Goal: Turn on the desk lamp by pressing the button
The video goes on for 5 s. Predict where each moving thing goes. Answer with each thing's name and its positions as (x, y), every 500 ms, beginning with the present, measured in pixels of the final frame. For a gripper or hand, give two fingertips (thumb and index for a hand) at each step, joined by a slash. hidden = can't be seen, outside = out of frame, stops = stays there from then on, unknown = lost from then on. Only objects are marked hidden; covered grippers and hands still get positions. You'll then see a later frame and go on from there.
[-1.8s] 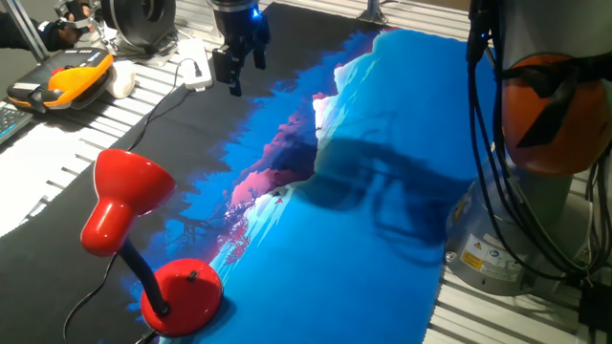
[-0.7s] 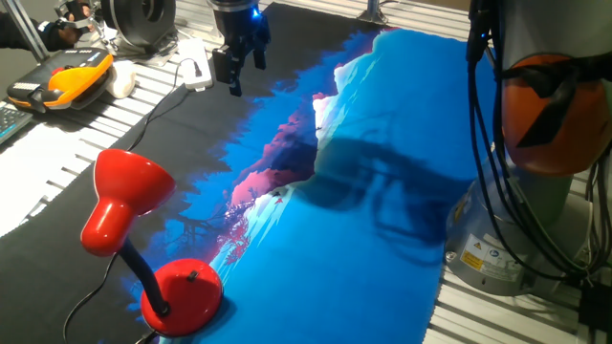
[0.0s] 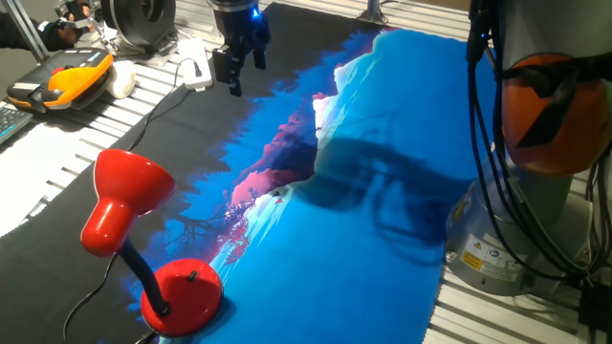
human hand: (84, 29)/(89, 11) (84, 29)/(89, 11) (84, 29)/(89, 11) (84, 29)/(89, 11) (84, 29)/(89, 11) (84, 29)/(89, 11) (79, 28)/(88, 11) (75, 22)/(83, 7) (77, 25)/(86, 9) (75, 17)/(83, 3) outside
gripper: (237, 93)/(260, 68) (237, 93)/(260, 68) (240, 93)/(259, 74) (246, 90)/(255, 81) (250, 86)/(251, 86) (250, 86)/(250, 86) (250, 86)/(250, 86) (246, 80)/(246, 80) stops

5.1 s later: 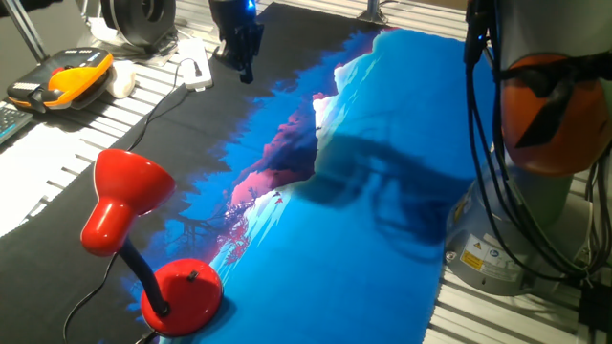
gripper: (247, 81)/(247, 81) (247, 81)/(247, 81) (239, 96)/(239, 96) (232, 123)/(232, 123) (229, 139)/(229, 139) (229, 139)/(229, 139) (229, 139)/(229, 139) (228, 140)/(228, 140) (214, 160)/(214, 160) (208, 185)/(208, 185) (205, 193)/(205, 193)

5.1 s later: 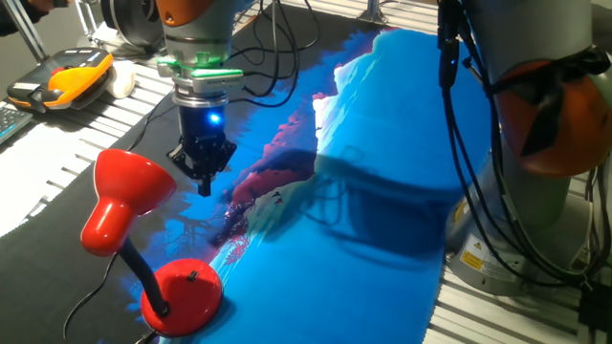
gripper: (204, 194)/(204, 194) (204, 194)/(204, 194) (204, 194)/(204, 194) (204, 194)/(204, 194) (201, 205)/(201, 205) (203, 220)/(203, 220) (206, 232)/(206, 232) (205, 243)/(205, 243) (204, 251)/(204, 251) (201, 261)/(201, 261) (201, 268)/(201, 268)

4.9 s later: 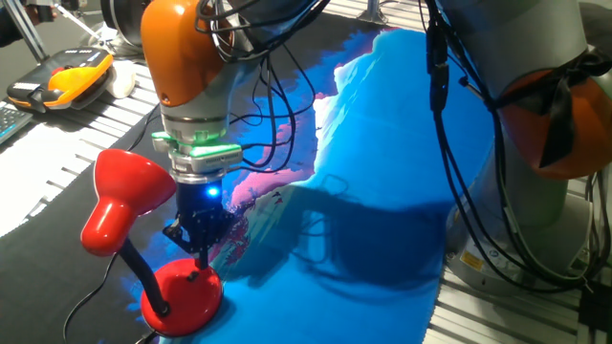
gripper: (201, 267)/(201, 267) (200, 268)/(200, 268) (199, 271)/(199, 271) (199, 273)/(199, 273) (198, 276)/(198, 276) (197, 277)/(197, 277) (195, 276)/(195, 276) (193, 277)/(193, 277) (194, 277)/(194, 277) (197, 273)/(197, 273) (201, 263)/(201, 263)

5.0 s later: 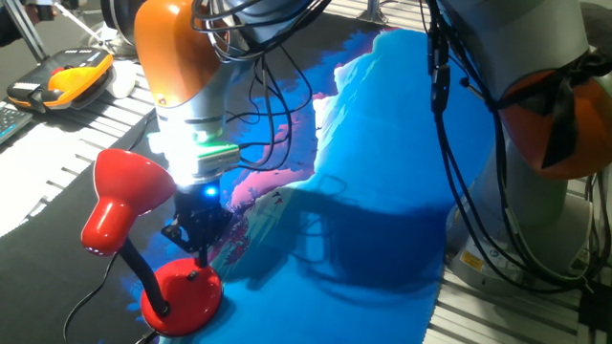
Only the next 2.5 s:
gripper: (201, 263)/(201, 263) (208, 247)/(208, 247) (215, 225)/(215, 225) (216, 203)/(216, 203) (219, 185)/(219, 185) (226, 168)/(226, 168)

